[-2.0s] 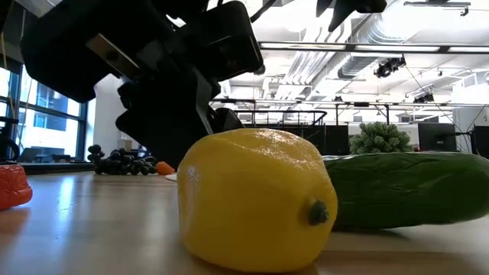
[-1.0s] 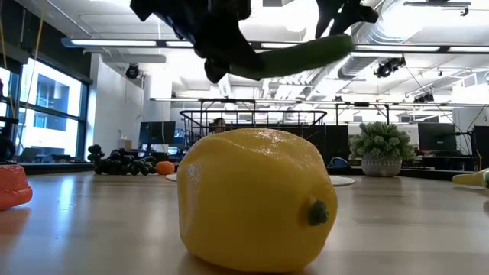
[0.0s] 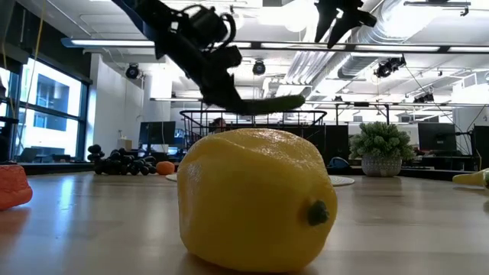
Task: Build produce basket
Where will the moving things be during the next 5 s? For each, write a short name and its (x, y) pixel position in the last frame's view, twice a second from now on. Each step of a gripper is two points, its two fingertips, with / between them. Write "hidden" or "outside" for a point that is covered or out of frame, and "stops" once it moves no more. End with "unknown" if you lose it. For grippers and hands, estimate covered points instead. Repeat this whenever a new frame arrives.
green cucumber: (264, 105) (266, 117) hidden hidden hidden hidden hidden hidden hidden hidden hidden
robot's left gripper: (244, 115)/(246, 114) (243, 124)/(245, 123) (242, 125)/(246, 123) (229, 93)/(232, 89) (201, 57)/(203, 51) (190, 46)/(192, 39) (186, 50)/(188, 43) (185, 51)/(186, 45) (184, 52)/(185, 46) stops
robot's right gripper: (316, 43)/(327, 48) (315, 39)/(327, 47) (310, 34)/(325, 44) (307, 37)/(328, 50) (296, 71)/(321, 82) (283, 125)/(311, 131) (286, 165)/(314, 164) (281, 177)/(306, 174) (280, 177)/(293, 177) (260, 128)/(273, 133) (242, 76)/(251, 81)

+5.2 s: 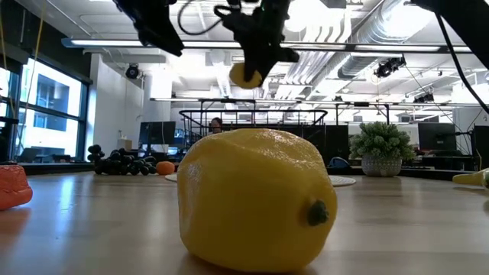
small yellow lemon: (246, 76) (263, 97) (263, 125) hidden hidden hidden hidden hidden hidden hidden hidden
small orange fruit: (165, 168) (165, 168) (165, 168) (165, 168) (165, 168) (165, 168) (167, 168) (167, 168) (172, 135) hidden hidden
robot's left gripper: (181, 55)/(184, 51) (164, 71)/(171, 69) (156, 106)/(165, 105) (157, 131)/(166, 129) (159, 148)/(167, 147) (158, 161)/(166, 161) (159, 166)/(165, 166) (160, 166)/(162, 166) (166, 130)/(168, 130) (188, 74)/(189, 72) (205, 87)/(205, 86)
robot's right gripper: (249, 82)/(256, 85) (267, 104)/(272, 105) (270, 132)/(274, 133) (272, 139)/(278, 139) (273, 134)/(280, 135) (271, 129)/(280, 130) (271, 129)/(281, 130) (274, 129)/(284, 130) (277, 104)/(288, 106) (278, 90)/(290, 94) (280, 91)/(292, 94)

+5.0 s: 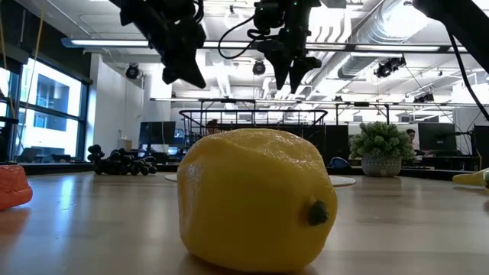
small orange fruit: hidden hidden hidden hidden hidden hidden hidden hidden hidden (218, 79) (221, 96)
robot's left gripper: (205, 87)/(205, 86) (191, 79)/(195, 75) (176, 57)/(178, 50) (167, 53)/(169, 50) (166, 51)/(168, 48) (165, 51)/(167, 48) (165, 51)/(167, 48) (164, 51)/(166, 50) (164, 52)/(166, 50) (153, 56)/(158, 55) (135, 67)/(148, 61)
robot's right gripper: (280, 91)/(292, 94) (279, 79)/(291, 84) (272, 52)/(287, 63) (264, 55)/(284, 70) (250, 102)/(274, 112) (257, 138)/(280, 142) (248, 169)/(270, 170) (259, 184)/(274, 184) (245, 122)/(259, 129) (214, 76)/(222, 86) (214, 89)/(219, 96)

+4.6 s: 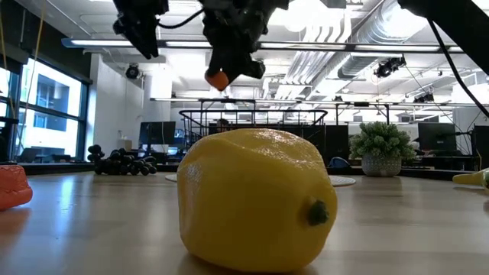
small orange fruit: (218, 79) (222, 100) (221, 116) (220, 131) hidden hidden hidden hidden hidden hidden hidden
robot's left gripper: (148, 57)/(155, 56) (130, 70)/(144, 64) (116, 77)/(133, 69) (93, 64)/(104, 51) (62, 40)/(53, 12) (13, 37)/outside (47, 31)/outside (66, 115)/(108, 93) (46, 166)/(90, 159) (37, 195)/(83, 195) (53, 218)/(83, 216)
robot's right gripper: (212, 77)/(219, 87) (215, 98)/(221, 105) (216, 117)/(221, 124) (209, 114)/(217, 124) (222, 102)/(230, 112) (234, 102)/(241, 110) (238, 103)/(244, 112) (245, 106)/(251, 113) (249, 106)/(254, 114) stops

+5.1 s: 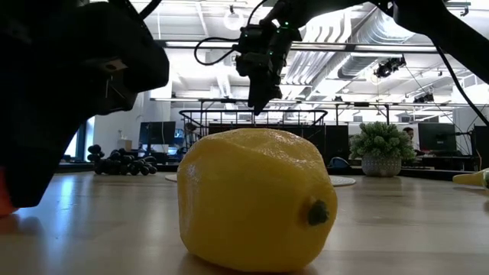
robot's left gripper: (54, 218)/(80, 217) (89, 214)/(94, 214) (126, 181)/(128, 181) (95, 129)/(95, 129) (43, 123)/(37, 122) (5, 117)/outside outside outside outside outside outside
robot's right gripper: (250, 107)/(256, 114) (251, 107)/(256, 114) (255, 110)/(260, 116) (262, 81)/(269, 88) (274, 44)/(282, 55) (285, 31)/(293, 42) (284, 21)/(293, 35) stops

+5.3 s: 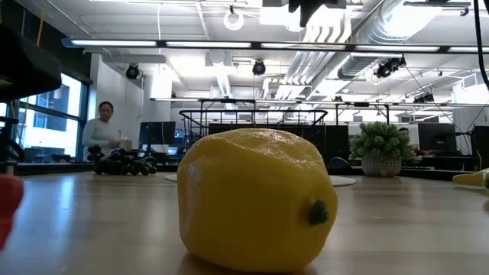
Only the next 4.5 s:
orange carrot: (5, 210) (89, 136) (200, 86) (267, 70) (274, 79) (277, 100) (270, 121) hidden hidden hidden
robot's left gripper: outside (134, 157)/(131, 157) (235, 106)/(235, 105) (281, 73)/(281, 73) (275, 82)/(276, 82) (277, 102)/(277, 102) (271, 122)/(271, 122) (270, 123)/(270, 122) (270, 101)/(271, 100) (264, 70)/(266, 66)
robot's right gripper: (292, 14)/(301, 26) outside/(317, 7) outside outside outside outside (336, 26)/(356, 33) (374, 53)/(403, 55) (439, 66)/(487, 64) outside

